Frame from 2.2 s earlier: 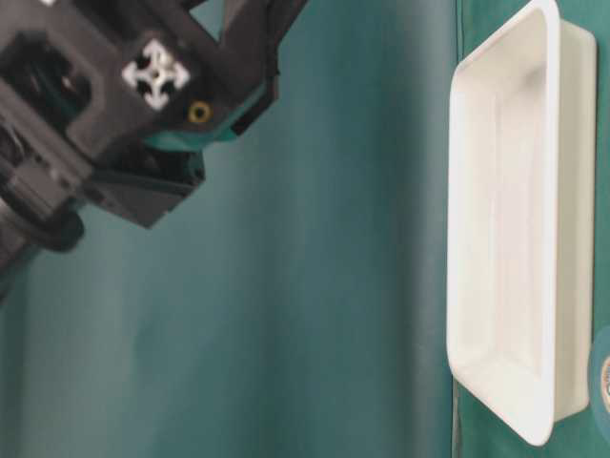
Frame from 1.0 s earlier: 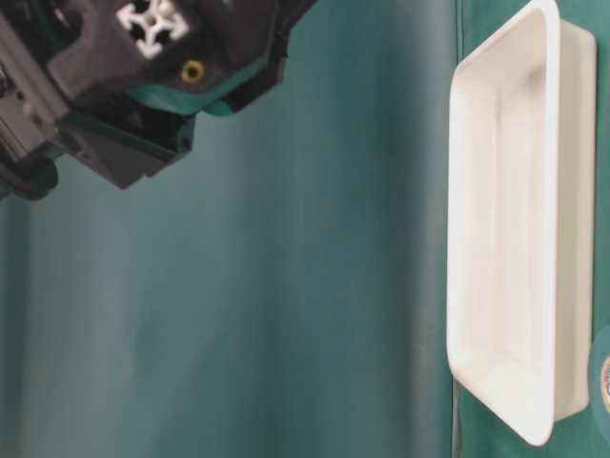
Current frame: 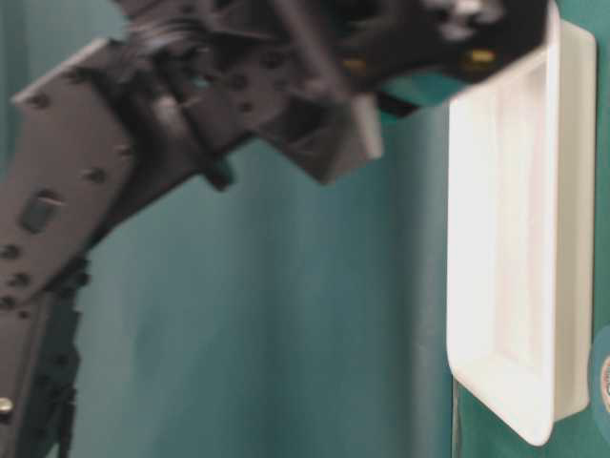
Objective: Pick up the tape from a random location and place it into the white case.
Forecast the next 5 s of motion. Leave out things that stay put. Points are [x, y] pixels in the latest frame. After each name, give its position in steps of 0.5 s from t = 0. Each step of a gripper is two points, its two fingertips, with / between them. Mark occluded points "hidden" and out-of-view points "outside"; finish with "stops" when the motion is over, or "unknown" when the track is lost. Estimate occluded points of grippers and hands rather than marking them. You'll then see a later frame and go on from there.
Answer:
black tape roll: hidden hidden hidden hidden hidden hidden hidden hidden [389, 19] [306, 21] [223, 23]

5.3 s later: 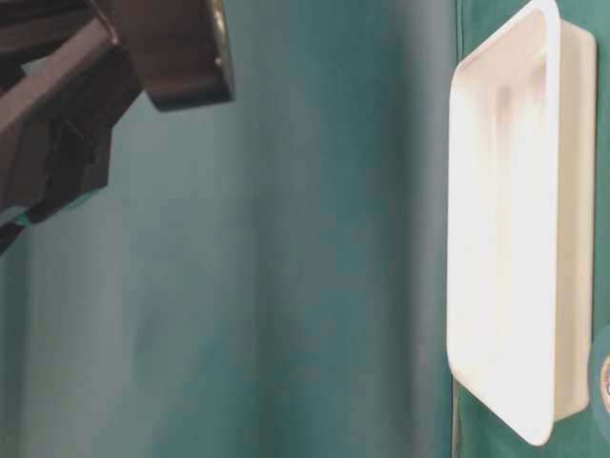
black tape roll: [175, 24] [198, 55] [221, 86] [233, 128] [249, 182] [261, 230] [258, 240] [260, 239] [293, 235] [370, 234] [447, 233]
left gripper: outside outside [238, 97]/[236, 111] [244, 134]/[242, 144] [259, 188]/[256, 196] [270, 235]/[268, 242] [267, 246]/[265, 252] [270, 244]/[268, 250] [302, 241]/[300, 246] [378, 240]/[376, 244] [455, 238]/[452, 242]

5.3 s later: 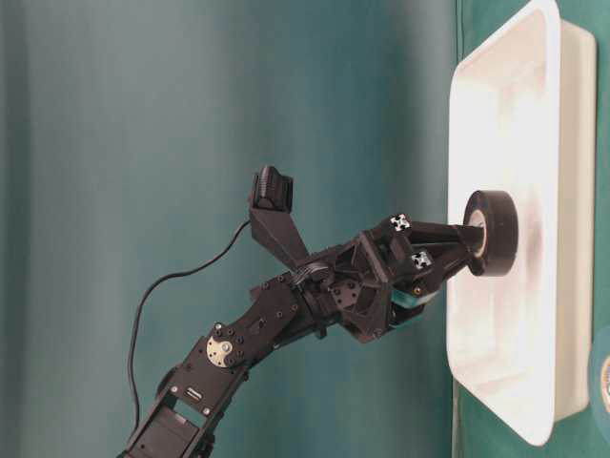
black tape roll: [491, 233] [506, 233] [523, 234] stops
left gripper: [498, 238]/[496, 240] [486, 237]/[478, 249] [472, 237]/[460, 257] [381, 242]/[370, 273] [394, 213]/[377, 242] outside outside outside outside outside outside

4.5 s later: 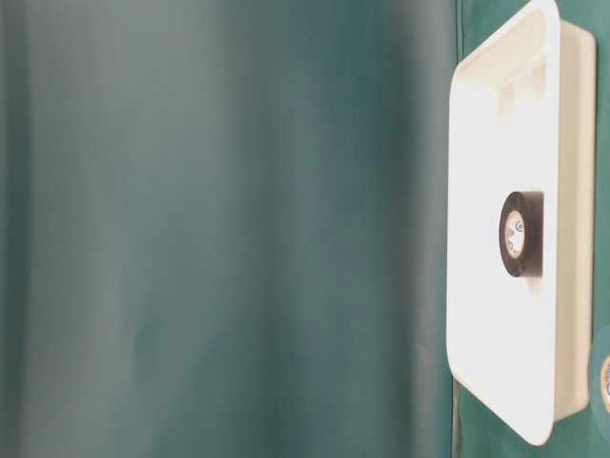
right gripper: outside outside outside outside [346, 179]/[309, 237] [420, 282]/[367, 317] [522, 273]/[448, 310] [573, 254]/[486, 297] [572, 256]/[485, 297] [575, 260]/[486, 301] outside

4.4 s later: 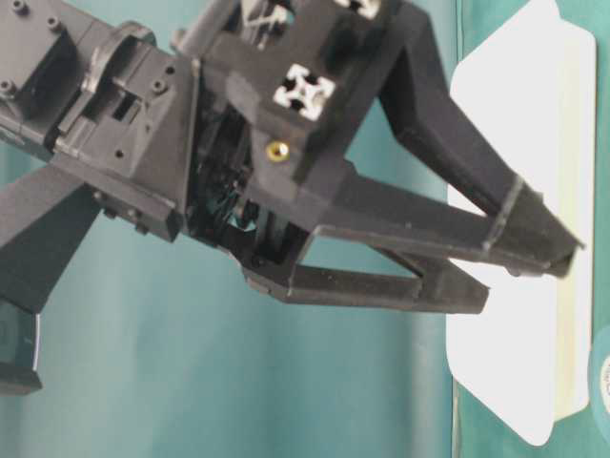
yellow tape roll: hidden hidden hidden hidden hidden hidden hidden [582, 251] [463, 231] [345, 210] [345, 210]
right gripper: [575, 260]/[486, 301] outside outside outside outside outside outside outside outside [362, 235]/[347, 258] [362, 235]/[347, 258]

